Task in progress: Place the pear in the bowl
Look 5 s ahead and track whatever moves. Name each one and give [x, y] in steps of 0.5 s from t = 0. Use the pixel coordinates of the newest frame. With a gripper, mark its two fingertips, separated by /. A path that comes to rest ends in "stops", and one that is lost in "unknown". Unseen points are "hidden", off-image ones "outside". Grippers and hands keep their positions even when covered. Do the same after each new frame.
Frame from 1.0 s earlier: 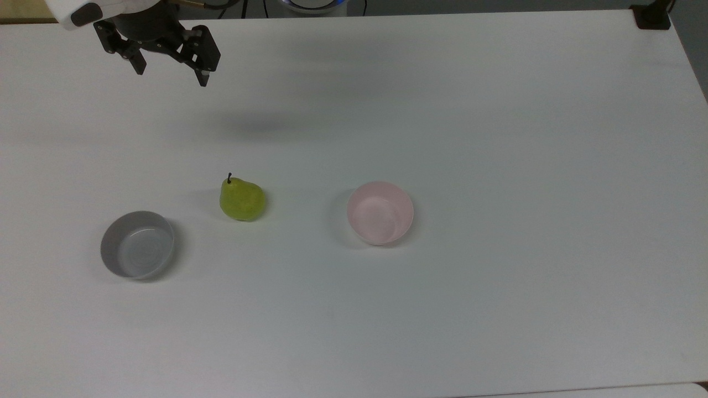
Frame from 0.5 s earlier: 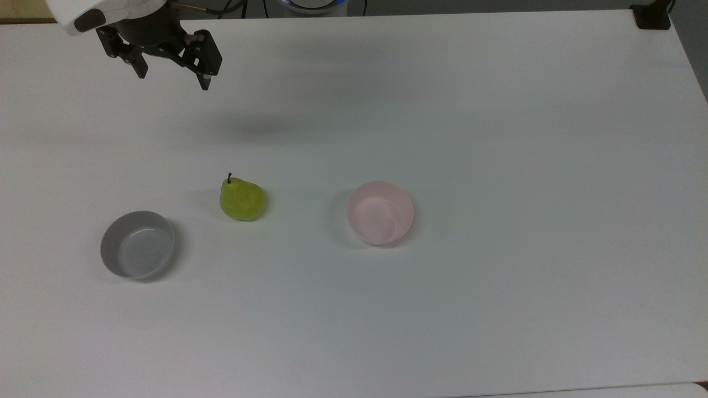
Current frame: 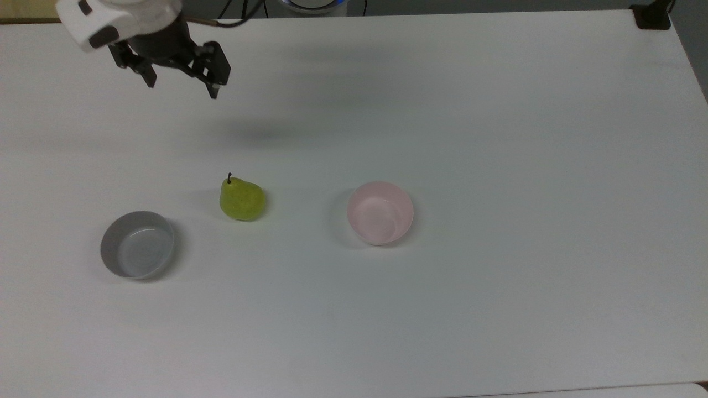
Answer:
green pear: [242, 199] [242, 199] [242, 199] [242, 199] [237, 197] [240, 187] [332, 189] [390, 193] [391, 209] [386, 213] [386, 213]
gripper: [156, 84]/[212, 94] [182, 142]/[236, 150] [214, 187]/[265, 192] [222, 198]/[271, 200] [218, 200]/[260, 201] [202, 183]/[250, 186] [312, 188]/[358, 188] [373, 193]/[415, 190] [372, 209]/[414, 207] [368, 208]/[417, 206] [317, 149]/[373, 153]

